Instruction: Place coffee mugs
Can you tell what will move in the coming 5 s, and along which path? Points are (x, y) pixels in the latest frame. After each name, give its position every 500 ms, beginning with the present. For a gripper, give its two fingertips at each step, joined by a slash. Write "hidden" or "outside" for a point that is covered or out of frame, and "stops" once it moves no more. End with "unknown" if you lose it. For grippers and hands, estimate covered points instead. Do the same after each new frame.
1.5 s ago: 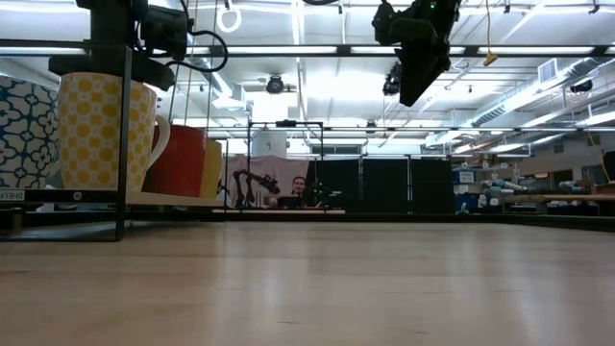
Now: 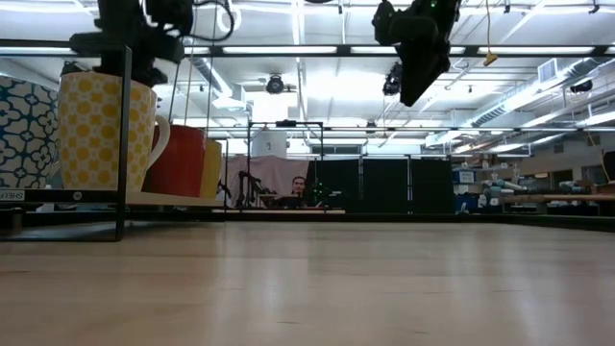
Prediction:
plain yellow mug: hidden hidden hidden hidden hidden hidden hidden (572, 178) (363, 172) (331, 156) (306, 186)
robot's left gripper: (138, 120)/(130, 117) (199, 78)/(197, 73) (226, 50)/(223, 43) (225, 43)/(223, 34) (227, 39)/(224, 28) (229, 37)/(226, 27) (229, 38)/(226, 28) (229, 38)/(226, 29) (229, 45)/(228, 38) (231, 45)/(230, 38) (235, 40)/(235, 33)
robot's right gripper: (404, 104)/(409, 107) (438, 83)/(436, 92) (609, 20)/(581, 42) outside outside outside outside (567, 169)/(567, 170) (383, 166)/(386, 167) (350, 156)/(352, 159) (325, 180)/(328, 182)

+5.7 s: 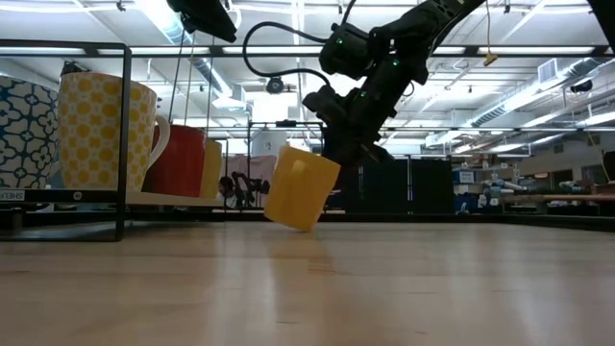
plain yellow mug: (301, 188) (299, 190) (294, 193) (287, 194) stops
robot's left gripper: (235, 41)/(235, 33) (235, 41)/(235, 33) (235, 41)/(235, 33) (235, 41)/(235, 33) (236, 40)/(236, 33) (247, 29)/(248, 21) (278, 54)/(281, 47) (291, 117)/(295, 113) (271, 164)/(278, 162) (269, 174)/(276, 171) (269, 184)/(273, 183)
robot's right gripper: (321, 181)/(327, 184) (319, 179)/(328, 185) (314, 176)/(327, 184) (299, 159)/(311, 169) (330, 86)/(338, 98) (396, 21)/(400, 35) (418, 34)/(420, 46) (416, 79)/(419, 89) (415, 87)/(418, 97) (418, 91)/(419, 101) (413, 85)/(415, 96)

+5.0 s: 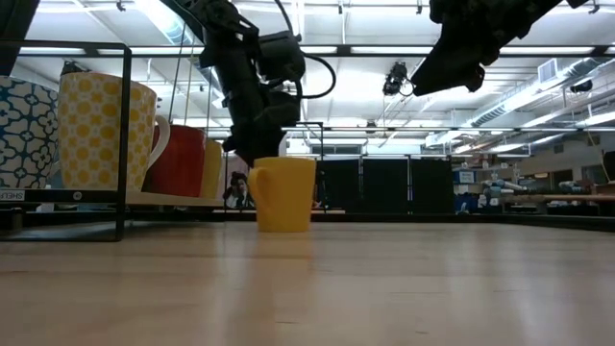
plain yellow mug: (283, 194) (270, 176) (254, 131) (206, 140) (171, 150) (157, 150) (156, 153) (153, 157) stops
robot's left gripper: (269, 184)/(273, 183) (270, 173)/(270, 173) (258, 122)/(258, 122) (213, 124)/(213, 124) (184, 134)/(184, 134) (168, 133)/(168, 133) (163, 133)/(163, 133) (161, 133)/(161, 133) (161, 134)/(160, 133) (153, 133)/(152, 132) (159, 119)/(159, 118)

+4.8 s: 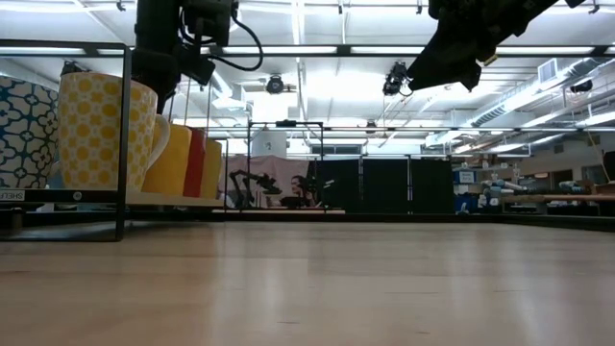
robot's left gripper: (153, 131)/(151, 130) (178, 91)/(178, 87) (164, 14)/(162, 3) (153, 18)/(145, 4) (169, 35)/(162, 26) (169, 70)/(162, 64) (162, 88)/(156, 82) stops
robot's right gripper: (409, 79)/(411, 90) (409, 77)/(410, 89) (409, 77)/(410, 89) (409, 77)/(410, 89) (408, 76)/(410, 88) (401, 61)/(402, 74) outside/(421, 10) outside outside/(509, 17) (497, 33)/(489, 50) (480, 77)/(475, 90)

